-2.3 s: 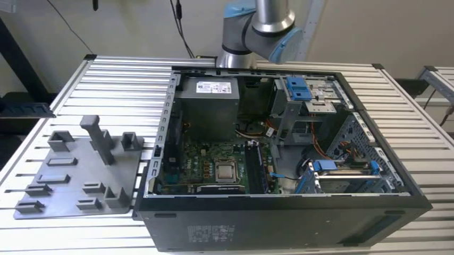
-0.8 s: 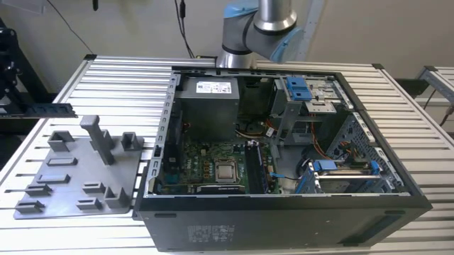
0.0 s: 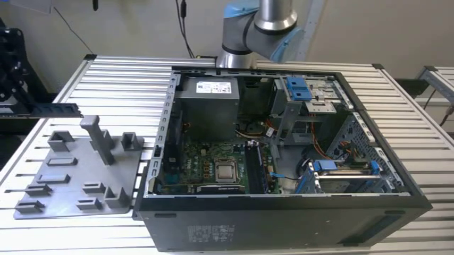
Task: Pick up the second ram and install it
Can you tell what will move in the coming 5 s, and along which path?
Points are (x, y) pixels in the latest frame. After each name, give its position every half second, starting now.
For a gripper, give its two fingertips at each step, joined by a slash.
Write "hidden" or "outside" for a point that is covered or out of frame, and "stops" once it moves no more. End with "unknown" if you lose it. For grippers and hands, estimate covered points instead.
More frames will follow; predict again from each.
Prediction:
black RAM stick: (29, 110) (32, 110) (35, 110) (46, 110) (58, 110) (70, 110) (80, 110) (89, 110) (97, 110) (103, 110) (109, 110)
gripper: (30, 112)/(29, 114) (34, 112)/(33, 114) (36, 112)/(35, 114) (43, 112)/(42, 113) (56, 111)/(55, 113) (69, 111)/(68, 113) (80, 111)/(79, 113) (89, 111)/(88, 113) (96, 111)/(96, 113) (102, 111)/(102, 113) (110, 111)/(109, 113)

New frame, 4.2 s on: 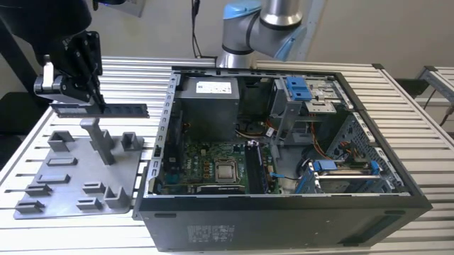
black RAM stick: (100, 110) (106, 110) (111, 110) (115, 110) (119, 110) (125, 110) (130, 110) (135, 110) (145, 110) (154, 110) (164, 110)
gripper: (99, 111)/(98, 113) (105, 111)/(105, 113) (111, 110)/(111, 112) (115, 110)/(114, 112) (117, 110)/(117, 111) (123, 110)/(122, 111) (129, 109)/(128, 111) (134, 109)/(134, 111) (144, 109)/(144, 111) (154, 109)/(153, 111) (162, 109)/(162, 111)

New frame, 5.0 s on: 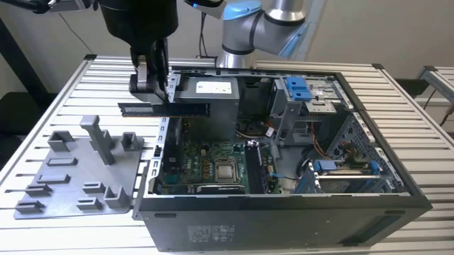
black RAM stick: (164, 110) (172, 110) (181, 110) (190, 110) (199, 110) (210, 110) (222, 110) (234, 110) (246, 110) (257, 110) (266, 110)
gripper: (162, 109)/(162, 111) (170, 109)/(170, 111) (178, 109)/(177, 111) (186, 109)/(186, 111) (196, 109)/(196, 111) (208, 109)/(208, 111) (219, 109)/(219, 110) (230, 109)/(230, 110) (241, 108)/(242, 110) (251, 108)/(252, 110) (261, 108)/(261, 110)

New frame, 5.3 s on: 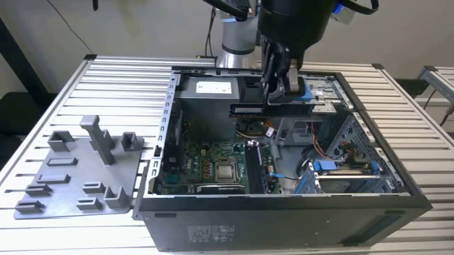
black RAM stick: (272, 110) (279, 110) (281, 110) (282, 109) (282, 108) (280, 103) (278, 97) (276, 92) (274, 89) (273, 86) (272, 83)
gripper: (266, 108)/(267, 110) (274, 108)/(275, 110) (277, 108)/(278, 110) (278, 108)/(278, 110) (277, 107)/(278, 109) (276, 102)/(276, 103) (273, 96)/(274, 97) (272, 91)/(272, 92) (270, 87)/(271, 88) (269, 83)/(269, 84) (268, 80)/(268, 82)

